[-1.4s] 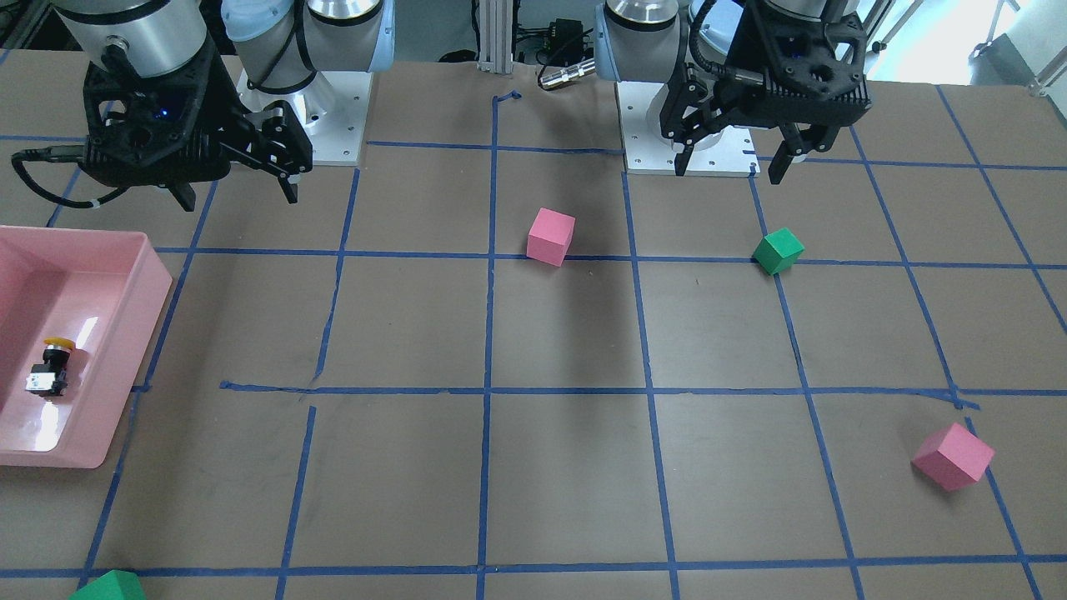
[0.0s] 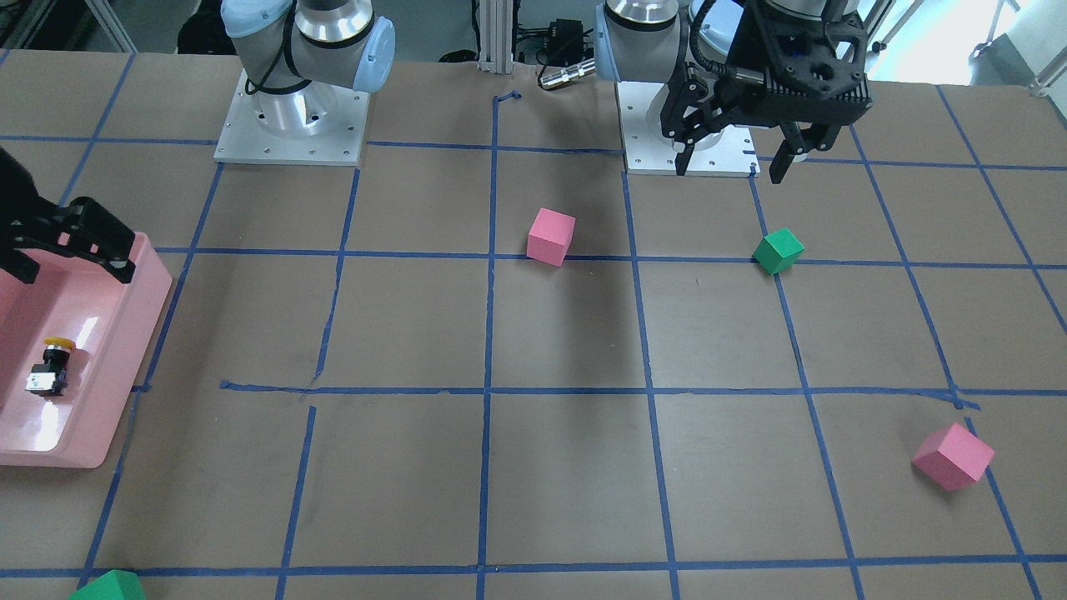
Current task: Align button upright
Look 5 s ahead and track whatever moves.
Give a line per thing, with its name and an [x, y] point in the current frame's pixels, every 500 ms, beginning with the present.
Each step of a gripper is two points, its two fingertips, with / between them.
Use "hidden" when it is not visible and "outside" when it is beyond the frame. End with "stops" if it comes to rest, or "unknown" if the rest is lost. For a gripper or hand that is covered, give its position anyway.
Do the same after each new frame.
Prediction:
robot's right gripper: [101, 310]/[10, 312] [21, 365]/outside [37, 379]/outside [49, 384]/outside [64, 383]/outside [72, 382]/[8, 374] [68, 383]/[2, 377] [62, 382]/outside [65, 383]/[0, 380] [68, 381]/[5, 378] [73, 378]/[11, 375]

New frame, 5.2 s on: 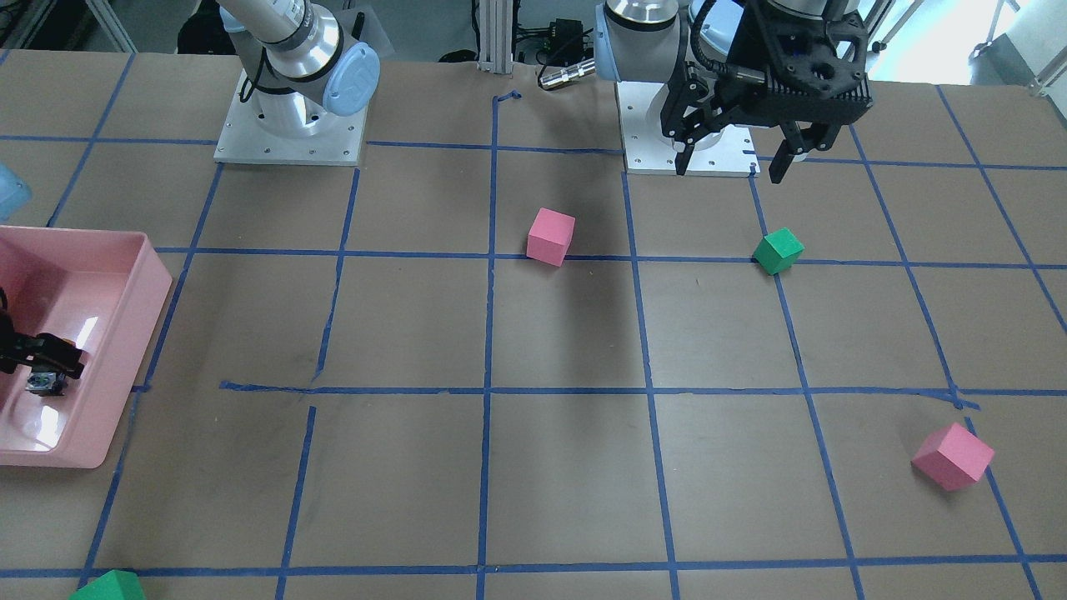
black push button with yellow cap: [50, 368] [50, 368] [49, 368] [37, 366] [26, 364] [16, 362] [54, 371] [257, 418] hidden hidden hidden
robot's right gripper: [76, 379]/[15, 376] [84, 380]/[24, 377] [78, 378]/[34, 376] [59, 376]/[29, 375] [28, 376]/outside outside [96, 409]/[56, 408] [296, 418]/[261, 418] [426, 400]/[394, 401] [490, 388]/[459, 390] [504, 381]/[474, 383]

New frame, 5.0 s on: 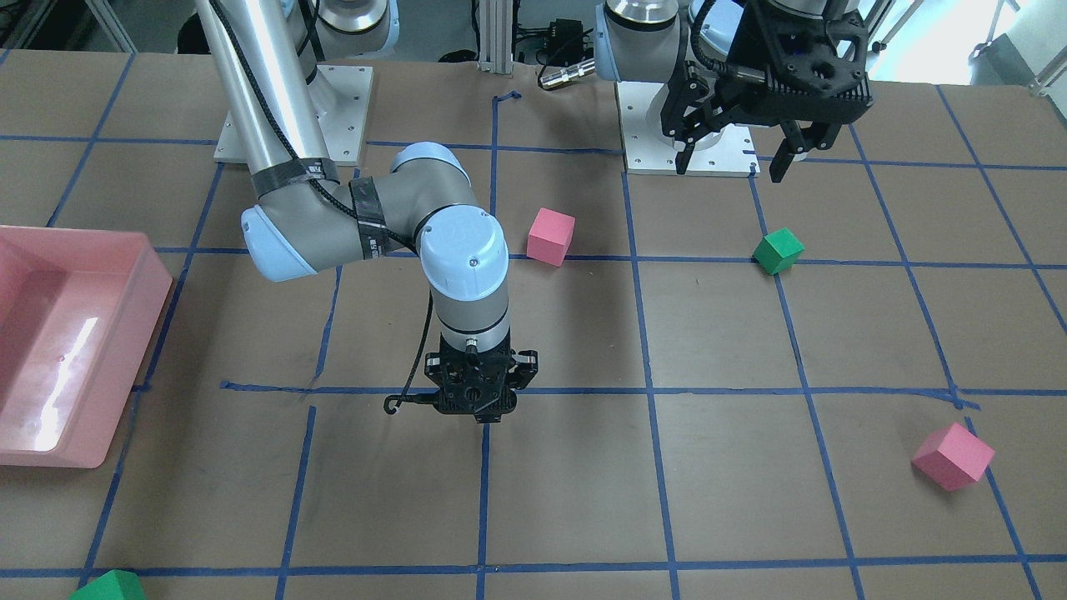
robot's right gripper: [503, 382]/[474, 383] [517, 374]/[488, 375] [517, 374]/[489, 375] [515, 371]/[487, 373] [517, 366]/[482, 368] [521, 354]/[458, 359] [396, 344]/[320, 347] [235, 274]/[143, 277] [264, 226]/[166, 234] [274, 228]/[177, 235] [278, 229]/[181, 237]

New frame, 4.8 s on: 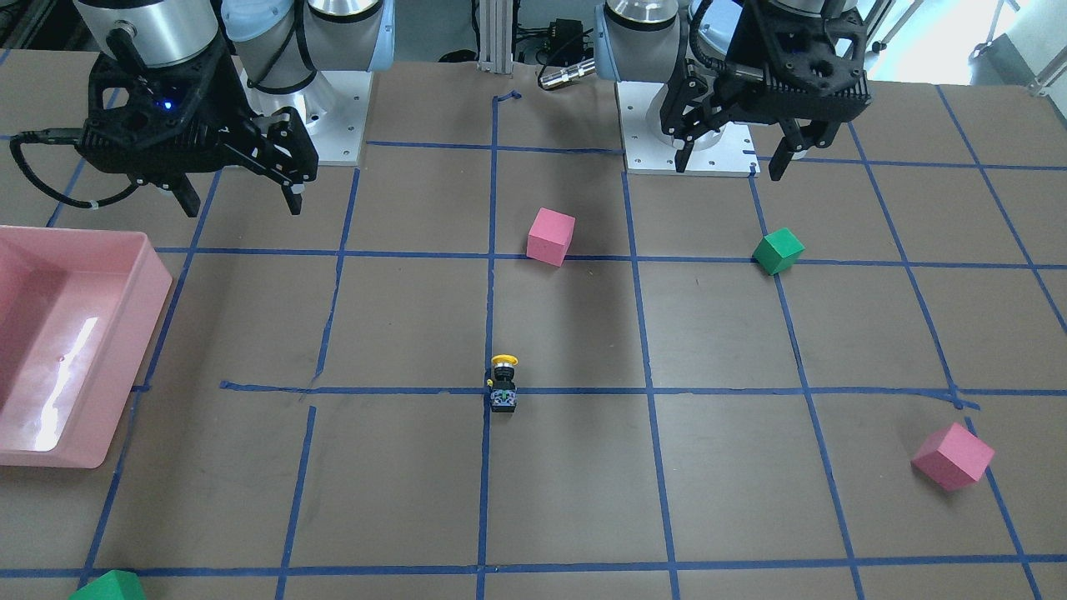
robot's right gripper: [275, 229]/[177, 237] [281, 231]/[184, 240] [279, 232]/[183, 240] [283, 235]/[187, 244] [284, 235]/[187, 244] [286, 239]/[190, 249] stops

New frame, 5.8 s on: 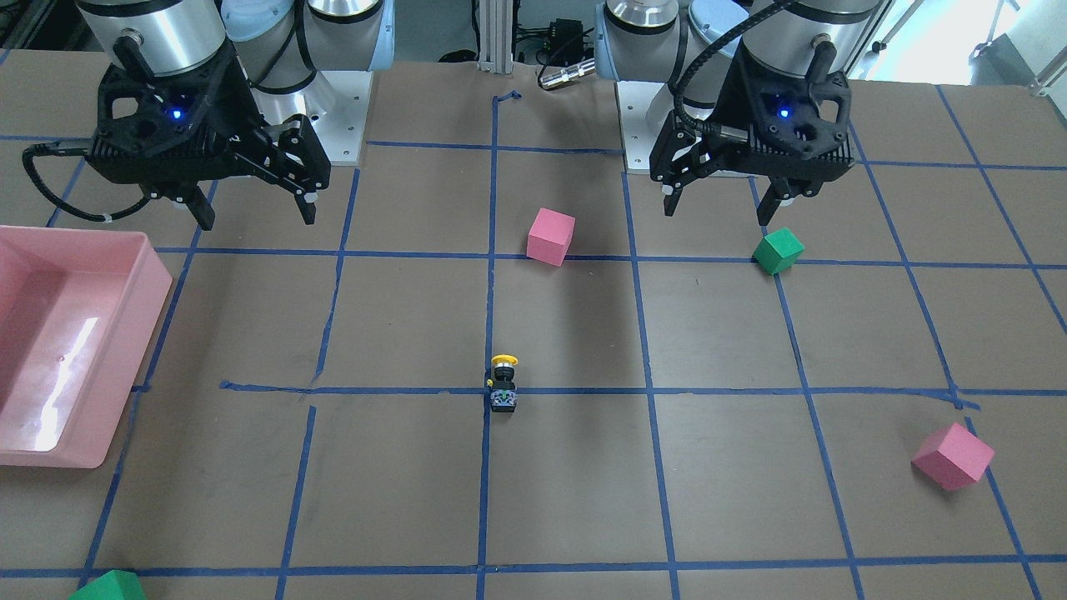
robot's left gripper: [759, 214]/[670, 211] [721, 243]/[635, 239] [700, 266]/[618, 265] [669, 283]/[590, 285] [630, 319]/[556, 321] [587, 338]/[520, 344] [547, 357]/[489, 363] [534, 364]/[482, 367] [532, 362]/[486, 365] [518, 363]/[498, 364] [520, 366]/[499, 367]

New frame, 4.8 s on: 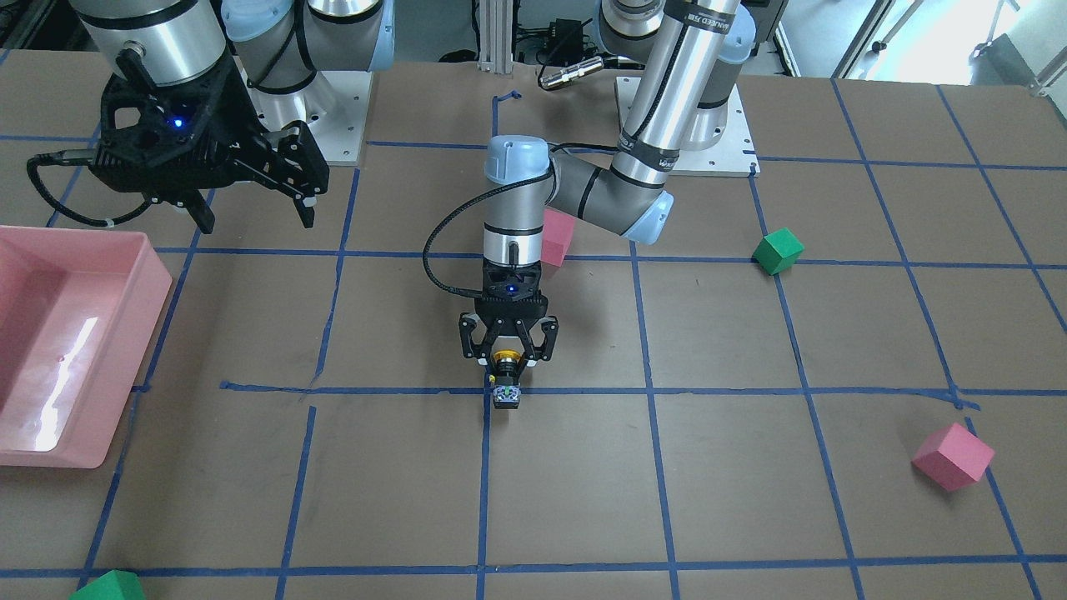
robot's left gripper: [518, 365]/[497, 365] [530, 368]/[508, 370] [531, 344]/[509, 349] [503, 335]/[488, 349] [479, 342]/[470, 361] [481, 349]/[473, 367] [483, 351]/[475, 369] [495, 335]/[472, 385] [532, 326]/[499, 382] [603, 245]/[545, 284] [717, 181]/[632, 190]

